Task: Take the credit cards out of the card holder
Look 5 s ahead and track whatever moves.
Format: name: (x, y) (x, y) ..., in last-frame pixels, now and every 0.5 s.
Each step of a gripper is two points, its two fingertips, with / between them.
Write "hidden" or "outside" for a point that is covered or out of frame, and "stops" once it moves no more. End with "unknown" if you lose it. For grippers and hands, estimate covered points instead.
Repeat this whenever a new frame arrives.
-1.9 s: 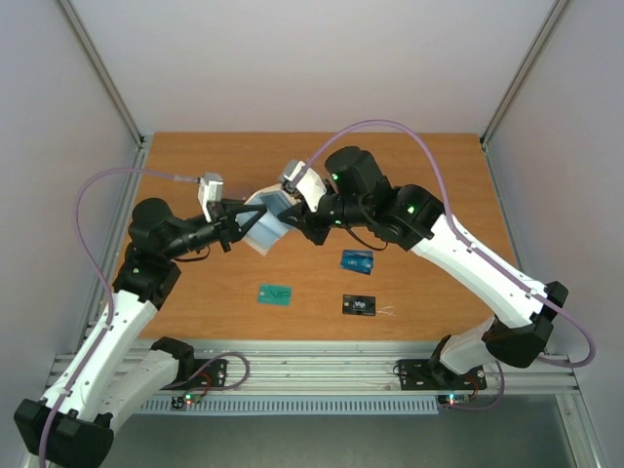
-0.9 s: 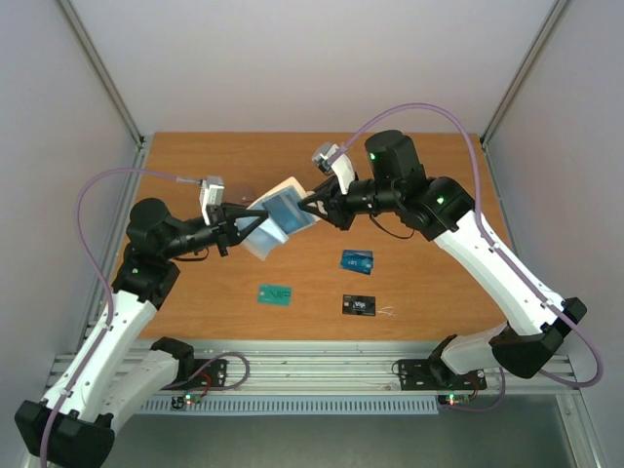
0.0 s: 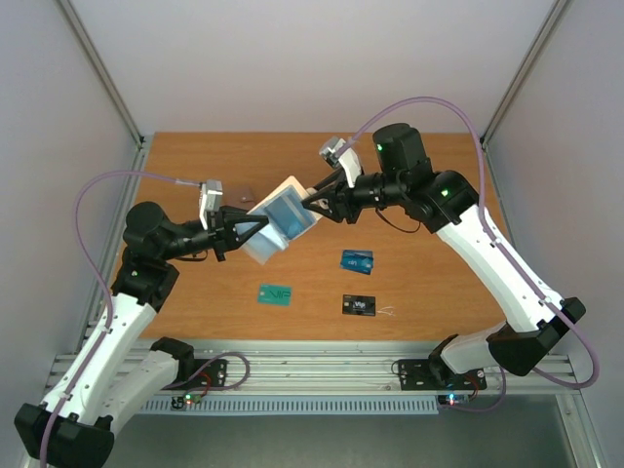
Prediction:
beige card holder with clear sleeves: (279, 216) (278, 217) (275, 218) (275, 210) (276, 202) (275, 202) (243, 206) (254, 203) (268, 202) (269, 207) (271, 210)
blue credit card: (288, 214) (289, 220) (279, 228) (275, 221) (267, 213) (261, 212) hidden (256, 210) (258, 212) (261, 216) (269, 217)
robot's left gripper: (266, 218)/(267, 219) (266, 219)/(266, 220) (265, 217)/(266, 218) (262, 210)/(265, 215) (260, 208)/(268, 230) (261, 213)/(262, 214) (223, 215)/(225, 216) (246, 215)/(248, 216) (259, 215)/(260, 216) (261, 219)/(261, 220) (261, 222)/(262, 228)
robot's right gripper: (306, 206)/(309, 191) (304, 209)/(307, 193) (286, 227)/(288, 208) (283, 219)/(283, 219) (291, 205)/(291, 205) (288, 207)/(288, 207) (316, 192)/(322, 183) (254, 218)/(255, 211) (276, 209)/(278, 202) (274, 214)/(274, 213) (281, 216)/(281, 216)

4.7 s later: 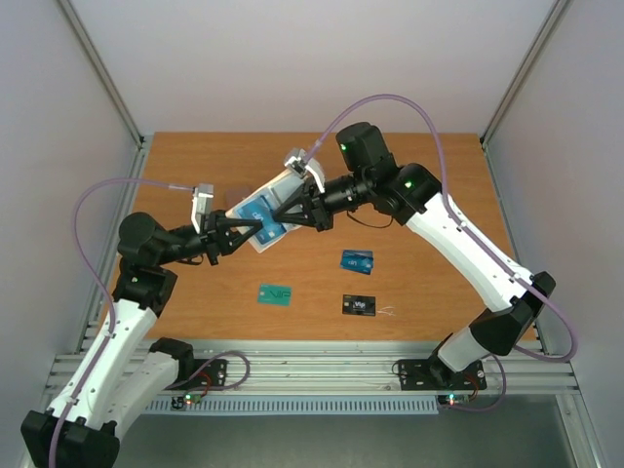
beige card holder with clear sleeves: (269, 210) (273, 211) (264, 210) (243, 221) (234, 230) (243, 234) (265, 243) (286, 240) stops
blue credit card: (262, 218) (275, 216) (312, 202) (351, 231) (359, 261) (354, 264) stops
robot's left gripper: (261, 221)/(261, 223) (261, 223)/(262, 229) (259, 223)/(259, 223) (229, 235)/(231, 235) (227, 239)/(228, 239) (228, 241)/(229, 241) (257, 247)/(258, 247) (272, 235)/(287, 237) (222, 212)/(255, 215) (163, 240)/(200, 230) (171, 229)/(207, 223)
robot's right gripper: (274, 218)/(274, 218) (288, 214)/(288, 214) (327, 193)/(327, 193) (359, 244)/(359, 244) (361, 263)/(361, 263) (359, 259)/(356, 250) (356, 209)/(358, 190) (377, 194)/(388, 176) (401, 181)/(432, 162) (419, 215)/(455, 208) (411, 233)/(443, 227)

